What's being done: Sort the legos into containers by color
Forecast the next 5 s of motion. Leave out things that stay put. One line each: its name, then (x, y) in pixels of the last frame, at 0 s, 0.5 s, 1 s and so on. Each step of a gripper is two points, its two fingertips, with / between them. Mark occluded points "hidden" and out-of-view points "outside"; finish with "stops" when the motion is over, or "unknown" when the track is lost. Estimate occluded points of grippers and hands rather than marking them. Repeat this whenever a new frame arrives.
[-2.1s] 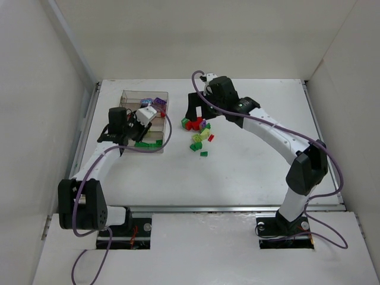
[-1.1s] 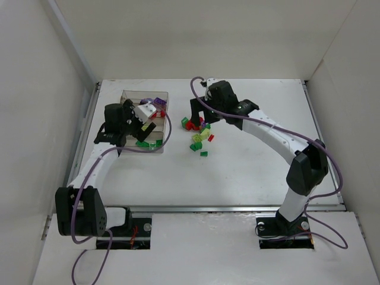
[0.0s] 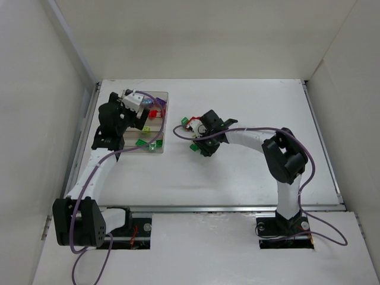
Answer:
small flat green brick: (203, 153) hidden (182, 117) (180, 116) (179, 115) hidden hidden hidden hidden hidden hidden
robot's left gripper: (122, 102)/(143, 113) (137, 107)/(154, 123) (162, 105)/(174, 127) (178, 104)/(187, 125) (183, 111)/(185, 119) (183, 114)/(185, 121) (153, 119)/(157, 124) (134, 125)/(148, 138) (125, 115)/(145, 125) (106, 131)/(130, 135) (97, 135)/(123, 133)
robot's right gripper: (204, 155)/(207, 152) (196, 148)/(198, 146) (183, 121)/(184, 119) (181, 120)/(183, 118) (181, 118)/(182, 116) (179, 121)/(185, 115) (186, 114)/(196, 109) (187, 114)/(198, 111) (199, 121)/(216, 117) (196, 143)/(207, 139) (194, 143)/(203, 140)

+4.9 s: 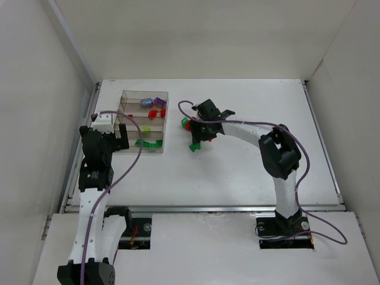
square green brick: (198, 146) (199, 147) (199, 148) hidden hidden hidden hidden hidden (146, 170) (132, 180) hidden
small green sloped brick: (192, 148) (191, 148) (190, 148) (190, 148) (190, 148) (190, 148) (190, 148) (190, 148) (201, 151) stops
robot's left gripper: (96, 134)/(122, 133) (101, 135)/(127, 135) (115, 132)/(137, 138) (147, 112)/(161, 134) (177, 105)/(185, 130) (188, 110)/(193, 130) (190, 113)/(194, 124) (188, 116)/(190, 124) (174, 126)/(175, 127) (144, 139)/(152, 157) (127, 159)/(128, 181)
robot's right gripper: (194, 143)/(204, 140) (194, 146)/(201, 144) (194, 141)/(201, 139) (190, 109)/(196, 107) (189, 113)/(195, 111) (184, 118)/(190, 116) (183, 120)/(188, 118) (178, 121)/(190, 117) (185, 112)/(201, 109) (194, 117)/(210, 114) (189, 121)/(205, 117)

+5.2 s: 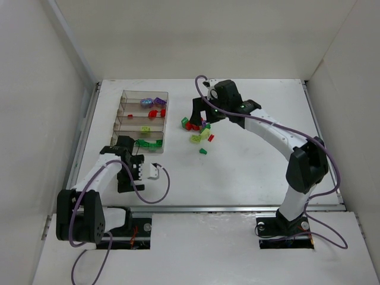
small green sloped brick: (203, 151) (203, 151) (203, 151) (203, 151) (203, 151) (203, 151) (201, 150) (169, 136) (152, 136) (150, 140) (150, 140)
robot's left gripper: (128, 170)/(127, 191) (127, 181)/(128, 187) (136, 143)/(139, 149) (131, 134)/(141, 142) (122, 119)/(138, 126) (106, 131)/(126, 135) (95, 141)/(116, 142) (90, 144)/(112, 141) stops
robot's right gripper: (190, 121)/(206, 117) (190, 122)/(206, 118) (189, 116)/(205, 112) (190, 111)/(207, 107) (199, 124)/(216, 119) (199, 153)/(205, 149) (198, 151)/(201, 150) (148, 120)/(150, 118) (146, 133)/(158, 127) (180, 109)/(189, 108) (208, 132)/(212, 133)

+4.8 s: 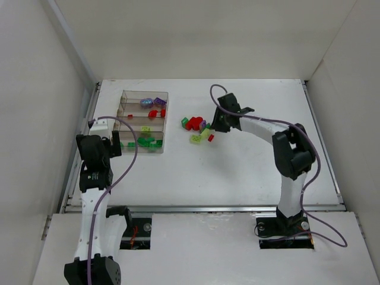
small red brick: (211, 138) (211, 138) (211, 138) (210, 138) (212, 140) (211, 138) (189, 124) (157, 107) (157, 112) (157, 115) (157, 115)
narrow green brick: (207, 126) (202, 124) (201, 123) (201, 122) (201, 122) (201, 122) (201, 122) hidden hidden hidden hidden
pale lime rounded brick: (205, 134) (200, 130) stops
robot's right gripper: (211, 128)/(215, 129) (210, 133)/(215, 134) (206, 134)/(218, 137) (206, 132)/(215, 135) (211, 137)/(220, 139) (214, 139)/(215, 139) (190, 117)/(193, 117) (155, 108)/(157, 108) (151, 103)/(158, 103) (151, 104)/(163, 103) (182, 91)/(200, 93)

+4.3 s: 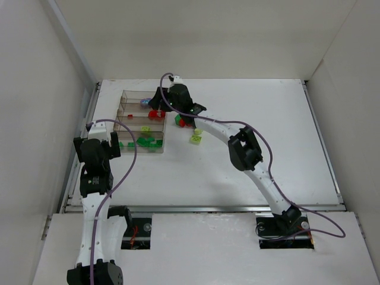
large lime brick: (195, 139) (195, 139) (195, 139) (195, 139) (195, 138) (193, 138) (194, 142) (195, 140) (193, 126) (188, 109) (188, 109)
robot's left gripper: (86, 147)/(110, 143) (86, 147)/(110, 143) (86, 146)/(110, 143) (86, 146)/(110, 143) (86, 146)/(110, 142) (86, 146)/(109, 142) (86, 146)/(110, 142) (89, 144)/(112, 142) (117, 123)/(138, 134) (169, 109)/(179, 126) (184, 107)/(192, 119)
robot's right gripper: (149, 103)/(160, 103) (171, 90)/(189, 91) (193, 117)/(208, 119) (197, 134)/(207, 135) (197, 137)/(203, 138) (195, 136)/(198, 136) (197, 136)/(198, 136) (199, 137)/(199, 137) (198, 121)/(198, 121) (193, 103)/(193, 103) (192, 103)/(192, 103)

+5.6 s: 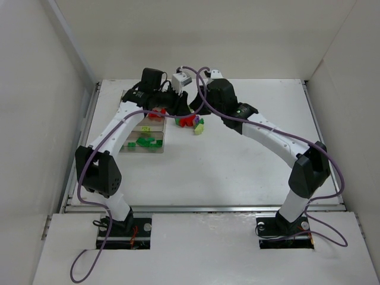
large lime brick: (188, 109) hidden hidden hidden (123, 140) (123, 140) hidden hidden hidden (135, 128) (135, 128)
robot's left gripper: (188, 110)/(192, 114) (159, 120)/(164, 123) (125, 126)/(135, 127) (120, 124)/(134, 126) (117, 132)/(133, 135) (116, 138)/(132, 141) (126, 141)/(132, 142) (128, 139)/(132, 139) (127, 119)/(132, 119) (124, 122)/(138, 123) (100, 112)/(120, 112)
robot's right gripper: (190, 104)/(190, 104) (183, 104)/(199, 104) (185, 111)/(201, 112) (185, 106)/(201, 108) (186, 109)/(202, 110) (186, 110)/(202, 111) (186, 112)/(201, 113) (186, 112)/(201, 113) (186, 112)/(202, 113) (188, 110)/(205, 111) (193, 121)/(211, 122)

